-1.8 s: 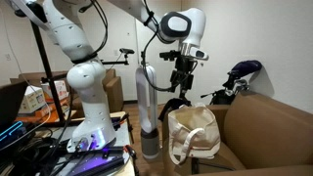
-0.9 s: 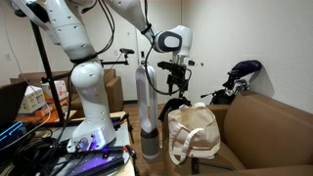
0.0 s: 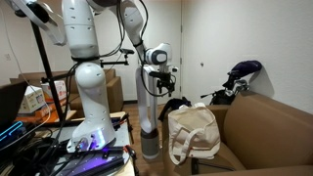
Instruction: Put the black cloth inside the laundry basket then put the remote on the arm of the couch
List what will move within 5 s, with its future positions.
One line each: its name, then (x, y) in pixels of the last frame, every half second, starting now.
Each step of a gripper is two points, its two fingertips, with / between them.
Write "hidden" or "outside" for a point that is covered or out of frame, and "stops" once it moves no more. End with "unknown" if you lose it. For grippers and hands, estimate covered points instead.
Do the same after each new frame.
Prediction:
black cloth: (175, 107) (175, 107) (175, 107) (175, 107) (175, 107) (175, 107) (177, 105) (184, 98) (192, 88) (203, 87) (203, 95)
gripper: (170, 96)/(161, 93) (171, 97)/(165, 93) (169, 99)/(166, 94) (171, 109)/(166, 105) (166, 111)/(162, 107) (168, 111)/(166, 109) (170, 110)/(170, 109) (178, 92)/(177, 92) (188, 76)/(188, 75) (201, 79)/(201, 78) (198, 89)/(197, 88)

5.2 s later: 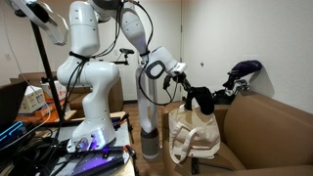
black cloth: (201, 99) (190, 107) (183, 116) (180, 123) stops
gripper: (194, 94)/(194, 93) (187, 98)/(186, 98) (181, 100)/(180, 97) (182, 95)/(178, 90) (176, 90)/(171, 86) (175, 86)/(168, 83) (169, 79)/(162, 78) (165, 82)/(158, 81) (157, 73)/(150, 72) (154, 69)/(148, 68) (150, 67)/(143, 66)

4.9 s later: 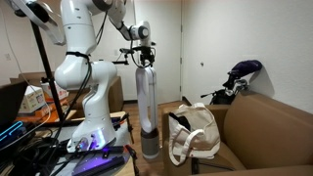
small silver remote: (146, 66) (146, 66) (146, 66) (146, 66) (146, 66) (146, 66) (147, 65) (151, 59) (162, 57) (171, 65) (173, 78)
gripper: (151, 67)/(144, 66) (145, 66)/(138, 66) (147, 64)/(140, 65) (149, 64)/(142, 64) (147, 67)/(141, 66) (145, 67)/(141, 66) (145, 66)/(142, 66) (147, 62)/(145, 61) (161, 57)/(159, 57) (172, 66)/(170, 66) (174, 82)/(173, 81)

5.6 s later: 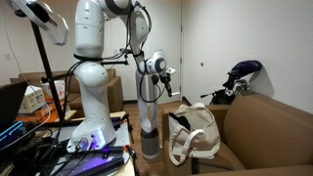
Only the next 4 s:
small silver remote: (174, 94) (172, 96) (163, 104) (170, 103) (174, 105) (175, 108) stops
gripper: (171, 97)/(170, 95) (169, 98)/(168, 96) (160, 105)/(159, 103) (166, 105)/(166, 103) (171, 107)/(170, 105) (172, 111)/(171, 109) (172, 111)/(171, 109) (172, 111)/(171, 107) (171, 103)/(169, 98)

